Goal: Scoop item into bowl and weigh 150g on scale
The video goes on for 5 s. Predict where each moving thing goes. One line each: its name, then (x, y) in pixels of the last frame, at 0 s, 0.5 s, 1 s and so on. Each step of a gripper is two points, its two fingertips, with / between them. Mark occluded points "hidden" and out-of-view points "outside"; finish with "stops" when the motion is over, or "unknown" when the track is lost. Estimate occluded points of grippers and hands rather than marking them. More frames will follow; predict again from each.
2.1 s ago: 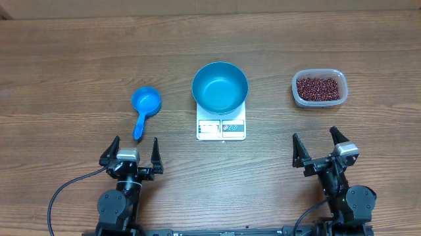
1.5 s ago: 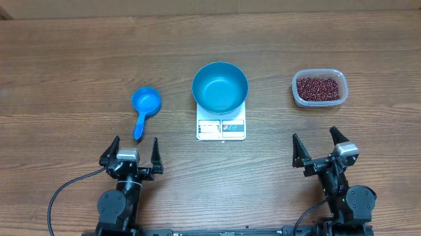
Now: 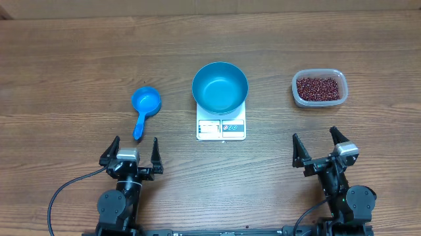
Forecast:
robot's left gripper: (120, 138)/(155, 140) (120, 138)/(155, 139) (120, 138)/(155, 139) (120, 138)/(156, 140) (120, 138)/(155, 140) (84, 131)/(133, 134) (89, 106)/(137, 111) (148, 100)/(148, 100) (124, 117)/(153, 114) (129, 111)/(155, 110) (136, 119)/(151, 119)

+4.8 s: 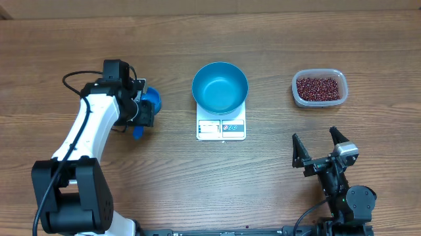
blue measuring scoop: (145, 106) (145, 106) (145, 106) (145, 106) (146, 106) (146, 106) (147, 106) (150, 100) (155, 90) (160, 80) (163, 72)
robot's left gripper: (134, 119)/(153, 119) (139, 122)/(150, 121) (134, 122)/(162, 117) (142, 119)/(155, 116) (145, 118)/(153, 116) (146, 119)/(153, 117) (148, 119)/(154, 117) (148, 119)/(153, 118) (149, 92)/(152, 89) (165, 88)/(166, 85) (171, 89)/(171, 85)

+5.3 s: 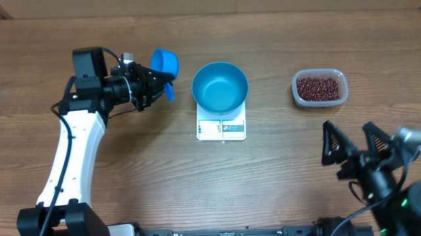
blue measuring scoop: (165, 68) (191, 66) (201, 68) (204, 71) (205, 72) (206, 73) (206, 73) (207, 73) (231, 73) (289, 73) (332, 77)
robot's left gripper: (172, 81)/(173, 77) (200, 78)/(200, 74) (206, 80)/(207, 76) (214, 83)/(214, 79) (214, 83)/(215, 79) (216, 84)/(216, 80) (215, 84)/(216, 79) (216, 84)/(217, 80) (210, 90)/(223, 63) (208, 76)/(230, 69) (193, 83)/(221, 84)
robot's right gripper: (329, 120)/(366, 122) (292, 84)/(306, 83) (223, 90)/(242, 93) (207, 90)/(219, 93) (212, 87)/(218, 89) (213, 86)/(218, 88) (211, 88)/(217, 90) (214, 89)/(214, 89) (220, 89)/(220, 89) (304, 63)/(304, 63) (339, 82)/(339, 82)

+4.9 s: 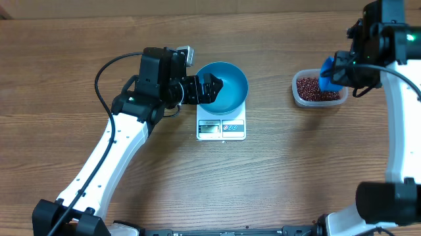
blue measuring scoop: (332, 73) (334, 86) (333, 86) (334, 85) (334, 85) (334, 85) (334, 85) (334, 85) (334, 85) (335, 79) (333, 84)
robot's right gripper: (339, 79)/(339, 79) (335, 87)/(335, 87) (326, 86)/(345, 87) (349, 73)/(369, 79) (329, 84)/(345, 87) (324, 87)/(338, 88) (327, 85)/(336, 85) (331, 85)/(331, 85) (330, 85)/(333, 85) (336, 77)/(336, 77) (334, 78)/(334, 78)

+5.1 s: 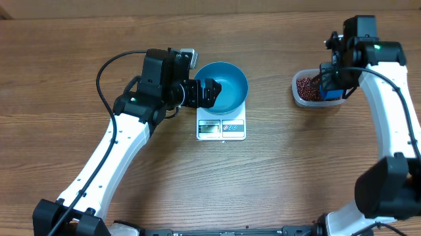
blue measuring scoop: (332, 87) (338, 72) (330, 83) stops
robot's left gripper: (192, 84)/(220, 88) (175, 76)/(208, 80) (193, 83)/(205, 84) (231, 114)/(231, 114) (232, 122)/(232, 122) (230, 123)/(230, 123) (228, 124)/(228, 124) (226, 124)/(227, 124) stops
robot's right gripper: (330, 82)/(330, 82) (340, 66)/(340, 66) (328, 78)/(328, 78) stops

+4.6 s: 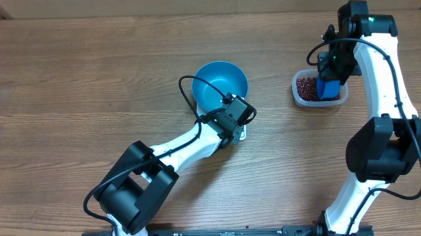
robot's left gripper: (225, 125)/(225, 125) (226, 125)/(226, 125) (230, 127)/(230, 127) (229, 127)/(229, 127) (227, 127)/(227, 127) (227, 127)/(227, 127) (227, 127)/(227, 127) (223, 125)/(223, 125) (225, 124)/(225, 124) (229, 103)/(229, 103) (234, 131)/(234, 131)

